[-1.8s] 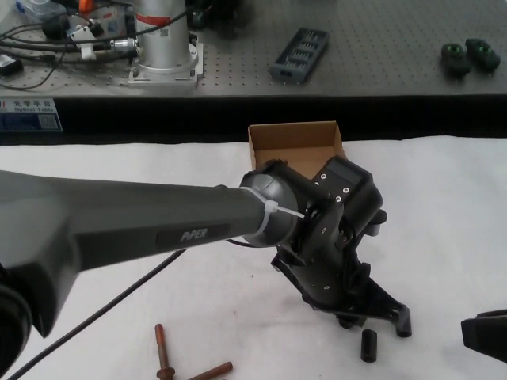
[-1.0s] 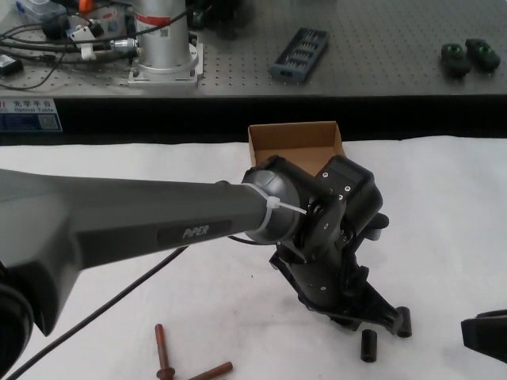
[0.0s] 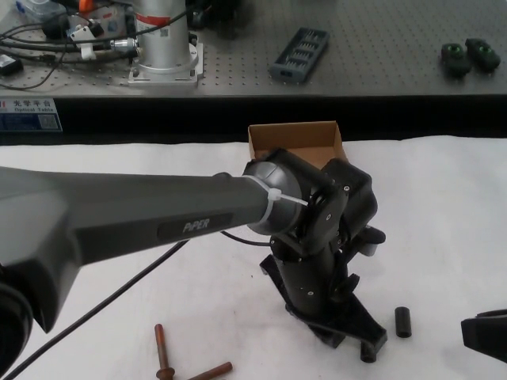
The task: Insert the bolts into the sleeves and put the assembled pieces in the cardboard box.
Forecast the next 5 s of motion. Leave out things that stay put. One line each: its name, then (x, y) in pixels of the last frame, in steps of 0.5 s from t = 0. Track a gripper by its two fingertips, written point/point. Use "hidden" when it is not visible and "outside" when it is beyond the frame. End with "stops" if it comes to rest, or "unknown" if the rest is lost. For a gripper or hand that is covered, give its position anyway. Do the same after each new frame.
robot's left gripper: (325, 337)/(336, 345) (305, 358)/(317, 367) (303, 367)/outside (298, 363)/outside (302, 347)/(325, 367) (300, 346)/(323, 366) (300, 352)/(319, 368) (319, 363)/(331, 372) (361, 319)/(374, 327) (288, 288)/(302, 299) (211, 286)/(226, 295)
robot's right gripper: (476, 333)/(489, 328) (476, 331)/(488, 326) (475, 330)/(488, 325) (475, 329)/(488, 325) (475, 329)/(488, 324) (475, 329)/(488, 324) (475, 329)/(488, 324) (475, 329)/(488, 324) (475, 328)/(488, 324) (454, 310)/(466, 306) (370, 347)/(379, 344)

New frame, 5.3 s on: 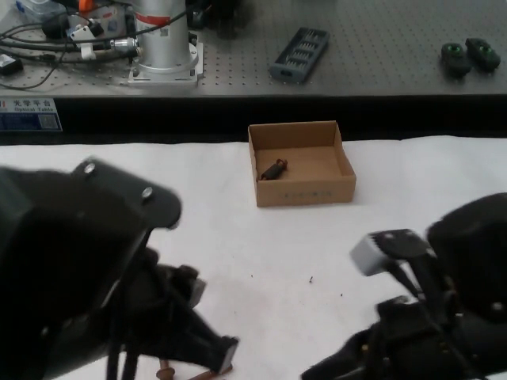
black sleeve: (186, 281) (134, 279) (96, 274) (83, 269) (77, 267) (67, 264) stops
robot's left gripper: (172, 284)/(189, 292) (116, 291)/(133, 298) (83, 275)/(100, 281) (68, 270)/(85, 275) (67, 270)/(84, 275) (59, 268)/(76, 273) stops
robot's right gripper: outside/(327, 377) outside outside outside (207, 377)/(228, 370) outside outside outside outside outside/(362, 374) outside/(354, 375)

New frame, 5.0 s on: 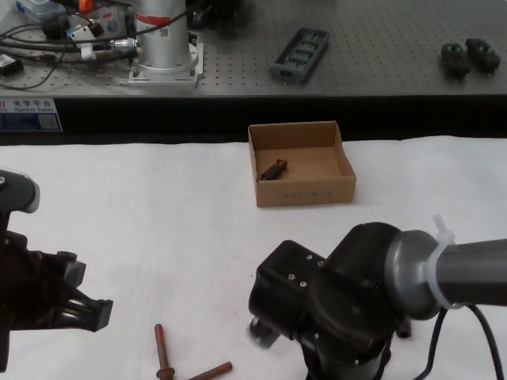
black sleeve: (403, 322) hidden (403, 322) hidden hidden hidden hidden hidden (421, 318) stops
robot's right gripper: outside/(354, 375) outside/(329, 378) (310, 378)/(319, 375) outside outside outside (384, 347)/(392, 344) (383, 345)/(390, 342) (376, 301)/(379, 300) (398, 321)/(401, 320) (422, 318)/(425, 317)

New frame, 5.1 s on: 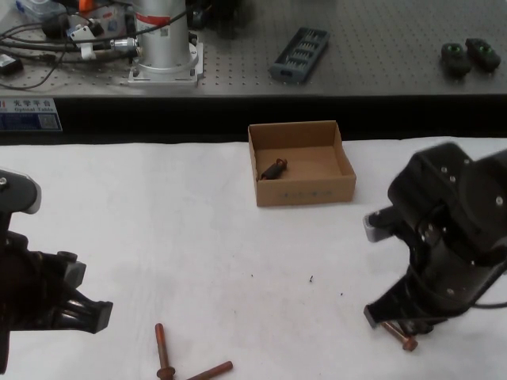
rusty bolt: (392, 329) (379, 322) (366, 315) (355, 310) (355, 310) (351, 310) (331, 311) (308, 303) (292, 294) stops
robot's right gripper: (424, 327)/(427, 326) (413, 348)/(415, 348) (366, 343)/(368, 341) (368, 338)/(370, 337) (354, 300)/(357, 298) (377, 292)/(379, 291) (374, 324)/(376, 323) (317, 325)/(320, 324) (307, 286)/(309, 285) (320, 292)/(329, 276) (321, 297)/(326, 277)

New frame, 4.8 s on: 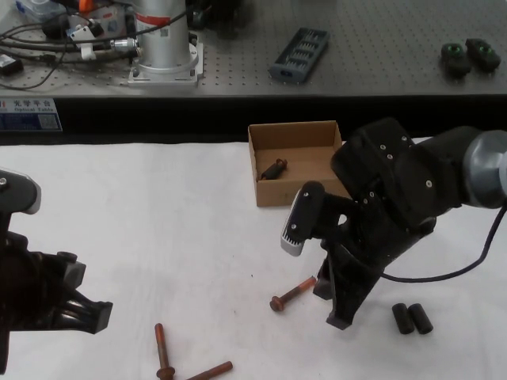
robot's right gripper: (323, 292)/(326, 281) (317, 301)/(321, 282) (306, 281)/(308, 263) (314, 302)/(313, 283) (324, 315)/(320, 295) (318, 293)/(314, 273) (308, 296)/(304, 277) (296, 305)/(292, 287) (293, 298)/(291, 290) (291, 307)/(286, 289) (291, 305)/(290, 300)

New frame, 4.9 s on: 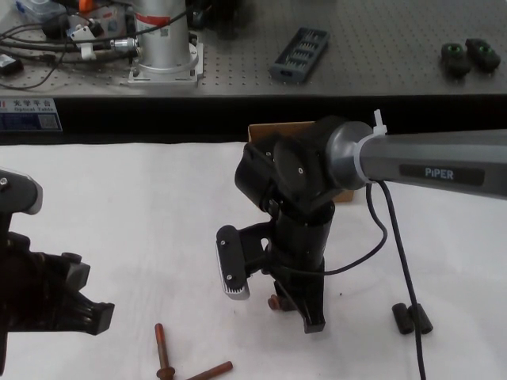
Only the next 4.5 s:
black sleeve: (70, 266) (70, 266) (74, 267) (113, 276) (135, 273) (212, 290) (245, 305) (264, 323) (276, 328) (287, 332)
rusty bolt: (294, 298) (297, 299) (290, 225) (262, 188) (258, 129) (275, 143) (287, 171) (293, 194) (304, 217) (315, 239)
robot's left gripper: (60, 268)/(77, 273) (60, 268)/(77, 273) (64, 269)/(80, 274) (106, 279)/(121, 282) (135, 275)/(148, 279) (224, 296)/(235, 302) (248, 310)/(258, 317) (267, 338)/(277, 347) (277, 324)/(287, 334) (285, 335)/(295, 347)
robot's right gripper: (291, 307)/(288, 297) (288, 303)/(288, 299) (284, 217)/(286, 213) (253, 176)/(256, 172) (255, 121)/(256, 119) (278, 142)/(279, 140) (282, 171)/(283, 169) (288, 191)/(288, 189) (308, 206)/(309, 204) (313, 233)/(313, 231)

